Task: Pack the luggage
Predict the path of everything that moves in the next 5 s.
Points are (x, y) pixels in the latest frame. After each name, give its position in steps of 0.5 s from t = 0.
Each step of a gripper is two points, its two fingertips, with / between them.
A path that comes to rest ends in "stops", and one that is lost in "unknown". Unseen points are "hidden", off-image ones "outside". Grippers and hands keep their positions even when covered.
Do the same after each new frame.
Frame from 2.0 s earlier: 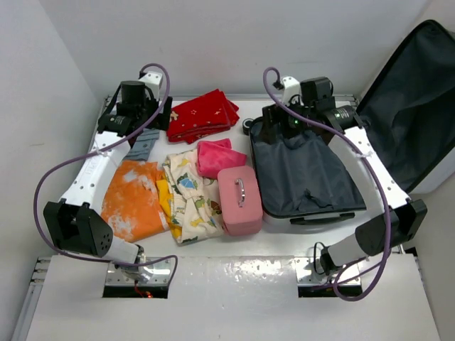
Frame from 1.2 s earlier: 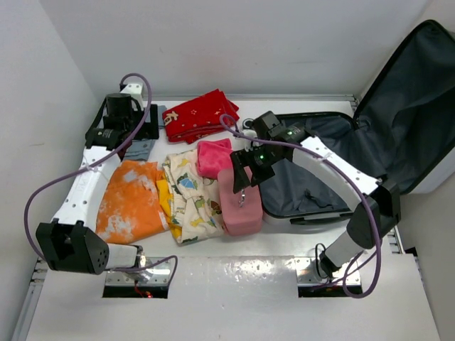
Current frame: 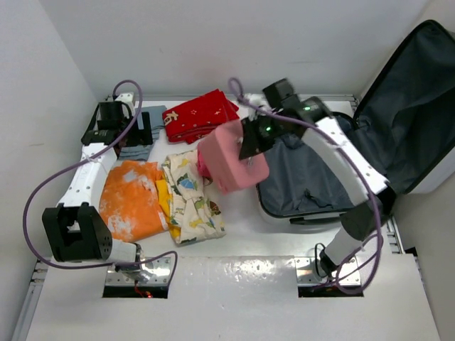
pink vanity case: (233, 156) (304, 143) (341, 133) (331, 132) (321, 142) (320, 143) (320, 143) (323, 143) (325, 142) (337, 146) (337, 146)
robot's left gripper: (124, 138)/(149, 136) (134, 120)/(157, 120) (136, 118)/(158, 118) (133, 113)/(155, 113) (142, 112)/(163, 113) (232, 120)/(234, 120) (290, 135)/(291, 135) (300, 152)/(300, 152) (300, 148)/(303, 149) (311, 142)/(320, 146) (297, 138)/(310, 143)
robot's right gripper: (242, 155)/(243, 154) (306, 142)/(307, 141) (344, 124)/(345, 123) (310, 145)/(311, 144) (285, 155)/(299, 146) (343, 114)/(343, 114) (361, 127)/(361, 127) (348, 131)/(348, 131) (346, 134)/(346, 134) (359, 138)/(361, 137) (343, 124)/(351, 122)

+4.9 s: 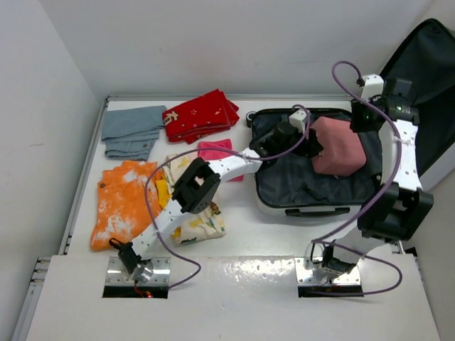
red embroidered garment: (201, 117) (201, 117) (201, 117) (201, 117) (201, 117) (202, 117) (217, 97) (265, 109) (273, 127) (281, 156) (289, 162)
robot's left gripper: (308, 140)/(320, 145) (175, 60)/(200, 61) (176, 115)/(194, 124) (196, 113)/(210, 126) (200, 119)/(212, 133) (202, 124)/(205, 127) (212, 93)/(215, 93) (264, 106)/(266, 105) (271, 117)/(275, 115) (274, 154)/(279, 153) (285, 151)/(308, 148)
robot's right gripper: (352, 126)/(359, 124) (269, 143)/(280, 134) (269, 142)/(284, 137) (288, 138)/(304, 134) (294, 140)/(311, 136) (295, 141)/(311, 137) (307, 140)/(323, 139) (336, 138)/(351, 142) (341, 147)/(356, 151) (346, 155)/(361, 159) (346, 157)/(361, 161)

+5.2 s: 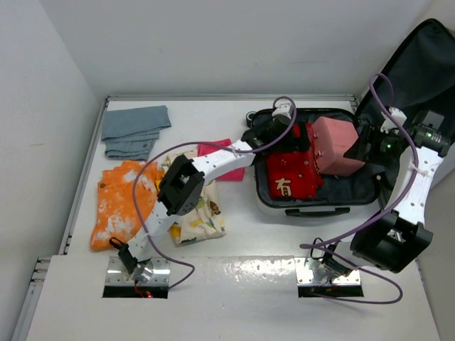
cream and yellow printed garment: (191, 198) (191, 198) (191, 198) (191, 198) (191, 198) (194, 206) (202, 218) (241, 221) (279, 206) (302, 179) (296, 159)
bright pink towel: (221, 161) (221, 161) (221, 161) (221, 161) (222, 161) (224, 166) (221, 174) stops
robot's left gripper: (286, 143)/(308, 141) (167, 83)/(192, 83) (170, 162)/(186, 172) (174, 135)/(184, 148) (181, 156)/(186, 166) (184, 169)/(184, 169) (194, 186)/(194, 186) (250, 208)/(250, 209) (307, 178)/(307, 178) (292, 144)/(292, 144) (288, 129)/(288, 129)
robot's right gripper: (345, 155)/(360, 158) (301, 162)/(314, 158) (284, 172)/(297, 165) (267, 171)/(280, 161) (255, 155)/(268, 148) (277, 146)/(292, 144) (297, 152)/(312, 152) (320, 159)/(338, 161) (342, 152)/(362, 160) (344, 146)/(363, 156) (338, 145)/(355, 152)

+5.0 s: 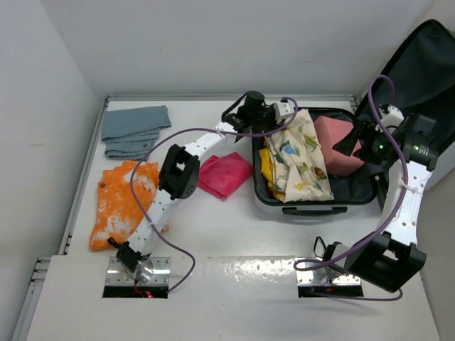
folded blue jeans: (134, 132) (134, 132) (134, 132) (134, 132) (134, 132) (134, 132) (133, 132) (132, 133) (134, 134) (174, 122) (251, 118)
robot's left gripper: (284, 125)/(284, 125) (274, 98)/(283, 118) (211, 27)/(234, 39) (170, 102)/(192, 104) (163, 118)/(185, 121) (158, 123)/(179, 125) (146, 116)/(167, 118) (138, 128)/(156, 127) (145, 134)/(146, 134) (187, 109)/(189, 110) (259, 114)/(260, 115)
robot's right gripper: (335, 146)/(353, 152) (311, 157)/(326, 156) (298, 173)/(303, 171) (282, 163)/(291, 160) (290, 132)/(297, 131) (288, 124)/(294, 125) (283, 135)/(295, 136) (292, 105)/(309, 108) (297, 99)/(314, 103) (306, 107)/(323, 112) (320, 116)/(338, 122)

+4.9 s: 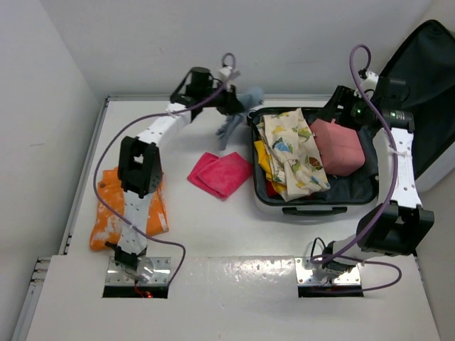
folded blue jeans: (237, 116) (280, 133) (295, 151) (300, 158) stops
orange tie-dye garment: (129, 205) (129, 205) (129, 205) (129, 205) (129, 205) (129, 205) (131, 205) (156, 174) stops
robot's left gripper: (242, 107)/(244, 109) (289, 131)/(290, 133) (309, 157)/(311, 160) (284, 128)/(292, 143) (163, 117)/(186, 123) (146, 175)/(170, 178) (150, 186)/(163, 188) (167, 140)/(167, 139) (169, 151)/(169, 151) stops
robot's right gripper: (318, 114)/(335, 120) (330, 121)/(347, 128) (330, 125)/(346, 131) (309, 149)/(320, 150) (286, 175)/(305, 169) (281, 147)/(302, 141) (264, 149)/(281, 146) (222, 135)/(239, 135) (184, 140)/(199, 140) (177, 156)/(190, 160) (176, 155)/(186, 165)

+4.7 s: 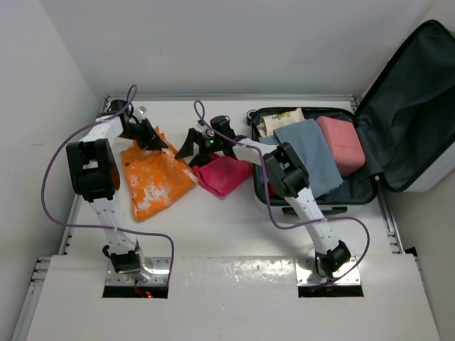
orange tie-dye garment: (156, 175) (157, 175) (158, 172) (158, 168) (220, 158) (280, 151) (294, 158) stops
robot's left gripper: (166, 146)/(166, 146) (170, 148)/(170, 148) (178, 144)/(178, 144) (139, 126)/(154, 112) (124, 131)/(139, 119) (146, 124)/(162, 116) (159, 120)/(180, 116) (158, 119)/(178, 117) (175, 126)/(194, 134) (212, 159)/(220, 180) (224, 164)/(234, 180)
robot's right gripper: (177, 158)/(189, 165) (176, 154)/(185, 164) (174, 160)/(181, 164) (171, 159)/(171, 159) (201, 135)/(202, 135) (304, 150)/(305, 150) (312, 159)/(323, 160) (312, 121)/(315, 120) (285, 172)/(287, 171) (286, 126)/(300, 125) (306, 128)/(314, 128)

